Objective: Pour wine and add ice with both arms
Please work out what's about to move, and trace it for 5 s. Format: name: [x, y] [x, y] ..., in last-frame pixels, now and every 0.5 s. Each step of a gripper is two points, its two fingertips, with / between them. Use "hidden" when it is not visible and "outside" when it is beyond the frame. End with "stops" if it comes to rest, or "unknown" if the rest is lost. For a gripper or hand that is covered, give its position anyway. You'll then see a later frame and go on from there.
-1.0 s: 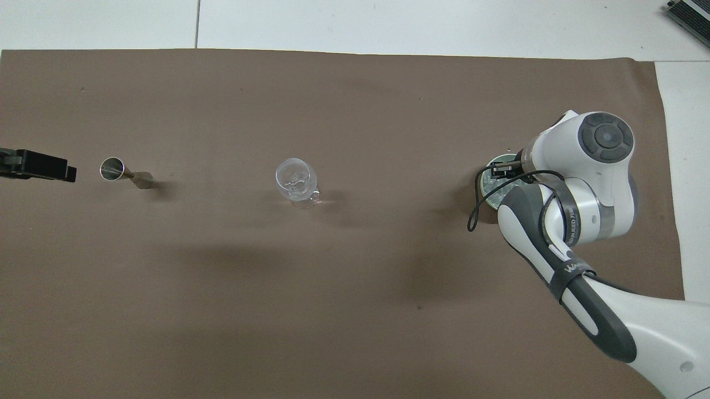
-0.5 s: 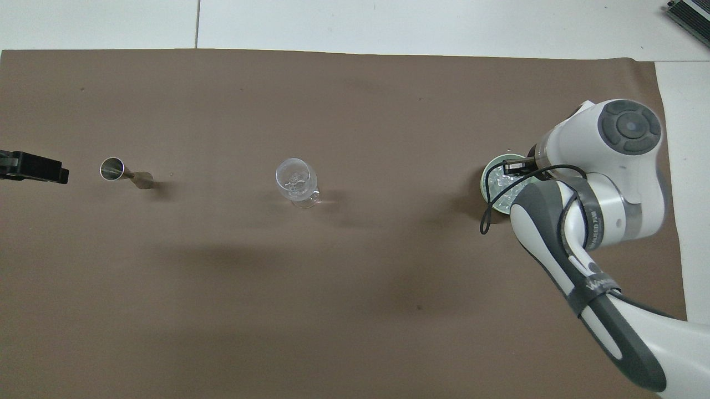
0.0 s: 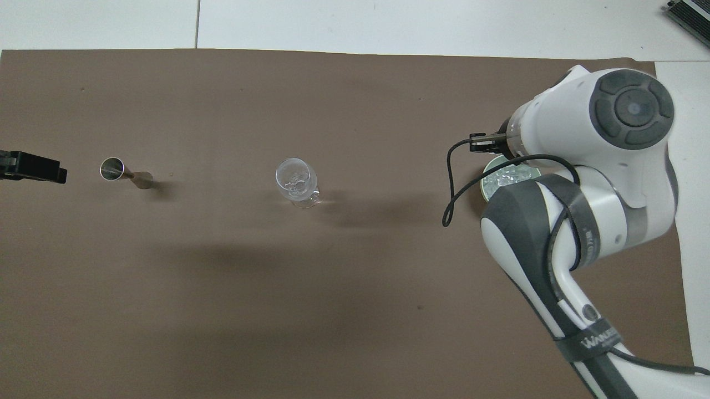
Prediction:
robot's left gripper: [59, 175]/[2, 172] [69, 173]/[12, 169] [72, 171]/[14, 167] [75, 171]/[18, 167] [78, 171]/[23, 168] [64, 159]/[5, 156] [60, 160]/outside [76, 155]/[13, 158] [67, 156]/[6, 158] [57, 158]/outside [60, 158]/[2, 158]
robot's right gripper: [501, 147]/[490, 147] [403, 150]/[391, 148] [319, 183]/[307, 181] [304, 180]/[292, 179] [297, 174]/[286, 173] [298, 173]/[286, 172] [297, 174]/[285, 173] [303, 174]/[278, 173] [301, 165]/[274, 163] [386, 175]/[343, 169] [507, 184]/[447, 173]

